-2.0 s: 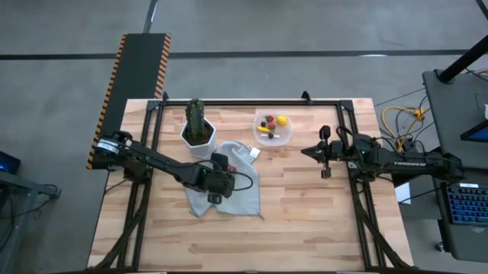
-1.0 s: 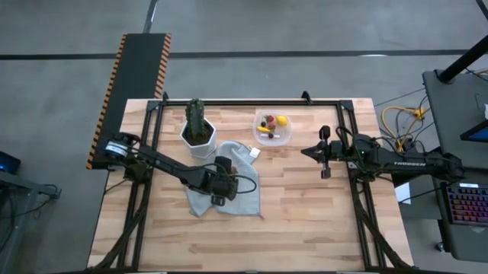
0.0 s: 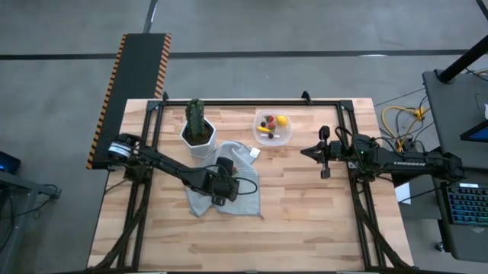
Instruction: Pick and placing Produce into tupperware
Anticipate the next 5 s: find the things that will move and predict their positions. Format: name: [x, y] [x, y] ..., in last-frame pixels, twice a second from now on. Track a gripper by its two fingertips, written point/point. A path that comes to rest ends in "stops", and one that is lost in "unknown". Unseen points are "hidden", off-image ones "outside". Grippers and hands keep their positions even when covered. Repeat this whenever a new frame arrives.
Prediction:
robot's left gripper: [233, 176]/[231, 182] [232, 179]/[232, 179] [232, 178]/[232, 178] [246, 171]/[246, 171] [261, 155]/[261, 155] [272, 154]/[272, 154] [278, 152]/[278, 152] stops
robot's right gripper: [300, 151]/[300, 151] [300, 151]/[300, 151] [300, 151]/[300, 151] [300, 151]/[300, 151] [300, 151]/[300, 151] [298, 156]/[298, 145] [293, 154]/[292, 141] [274, 158]/[272, 143] [271, 160]/[269, 144] stops

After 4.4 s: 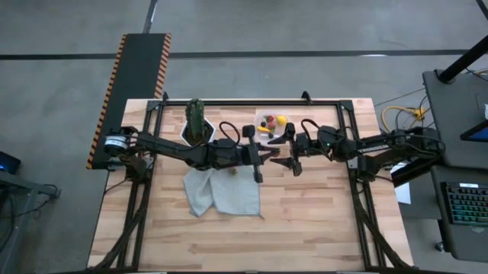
red strawberry with green leaves: [275, 152] [275, 152] [275, 152] [275, 151] [276, 151] [276, 151] [275, 148] [278, 135] [277, 123] [270, 122] [269, 124]
robot's left gripper: [278, 149]/[278, 149] [278, 149]/[278, 149] [278, 149]/[278, 149] [278, 149]/[278, 149] [278, 150]/[278, 151] [278, 144]/[280, 154] [266, 140]/[268, 152] [231, 134]/[234, 147] [219, 138]/[223, 150] [214, 140]/[217, 152] [214, 142]/[218, 154]
robot's right gripper: [270, 159]/[267, 144] [269, 159]/[267, 144] [269, 155]/[268, 147] [270, 154]/[269, 148] [270, 154]/[269, 148] [270, 153]/[269, 147] [270, 153]/[269, 148] [272, 138]/[273, 132] [276, 126]/[278, 122] [270, 127]/[272, 123] [268, 125]/[272, 119]

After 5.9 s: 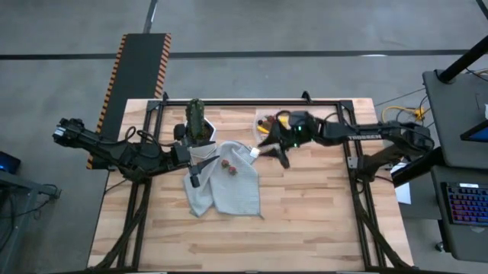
robot's left gripper: [214, 142]/[218, 154] [218, 150]/[221, 162] stops
robot's right gripper: [259, 152]/[258, 145] [256, 160]/[256, 153] [253, 164]/[253, 157] [237, 171]/[237, 165] [235, 175]/[235, 168] [236, 175]/[237, 168] [234, 174]/[235, 168] [232, 177]/[233, 170] [231, 176]/[232, 170] [233, 172]/[233, 169] [234, 171]/[234, 171]

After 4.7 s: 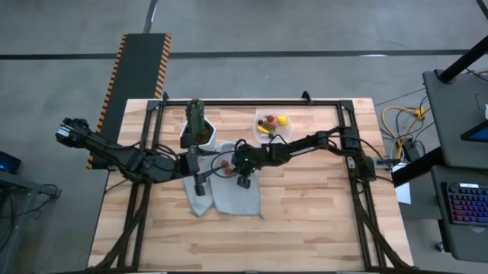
red strawberry with green leaves: [228, 172] [229, 172] [230, 168] [242, 149] [257, 128] [261, 123] [261, 123] [261, 133] hidden [261, 135] [261, 135]
robot's right gripper: [233, 171]/[233, 170] [234, 171]/[234, 171] [235, 169]/[235, 169] [246, 154]/[246, 154] [267, 128]/[267, 128] [269, 130]/[269, 130] [269, 129]/[269, 129] [268, 130]/[269, 128] [252, 146]/[252, 143] [242, 174]/[241, 169] [239, 175]/[238, 168]

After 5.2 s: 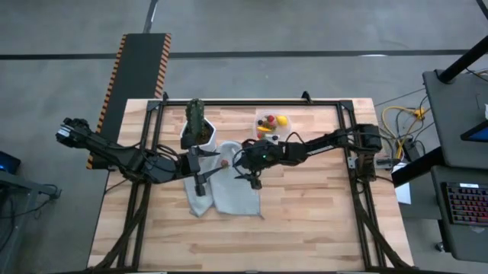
robot's right gripper: [235, 177]/[233, 167] [225, 173]/[224, 163] [226, 172]/[225, 162] [227, 169]/[227, 159] [228, 169]/[228, 161] [228, 170]/[228, 164] [227, 170]/[227, 164] [226, 169]/[226, 165] [227, 166]/[227, 166] [228, 165]/[228, 165] [226, 162]/[226, 162]

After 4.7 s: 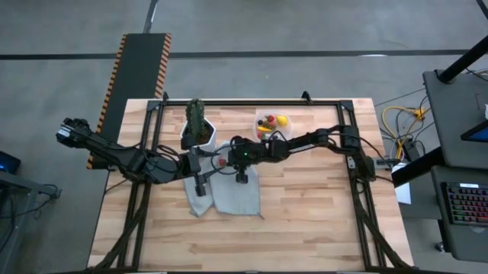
red strawberry with green leaves: [223, 161] [225, 156] [249, 130] hidden hidden hidden hidden [284, 135] stops
robot's left gripper: [219, 154]/[222, 166] [219, 154]/[222, 166] [219, 154]/[222, 166] [219, 155]/[222, 166] [219, 155]/[222, 166] [219, 155]/[222, 166] [218, 158]/[219, 171] [195, 173]/[193, 187] [185, 161]/[184, 175] [186, 158]/[186, 171] [187, 159]/[187, 172]
robot's right gripper: [227, 165]/[227, 165] [228, 159]/[228, 159] [252, 134]/[252, 134] [279, 123]/[279, 123] [281, 129]/[281, 129] [277, 129]/[279, 125] [281, 142]/[281, 137] [324, 160]/[324, 155] [330, 179]/[329, 176] [319, 163]/[318, 161] [309, 160]/[308, 158]

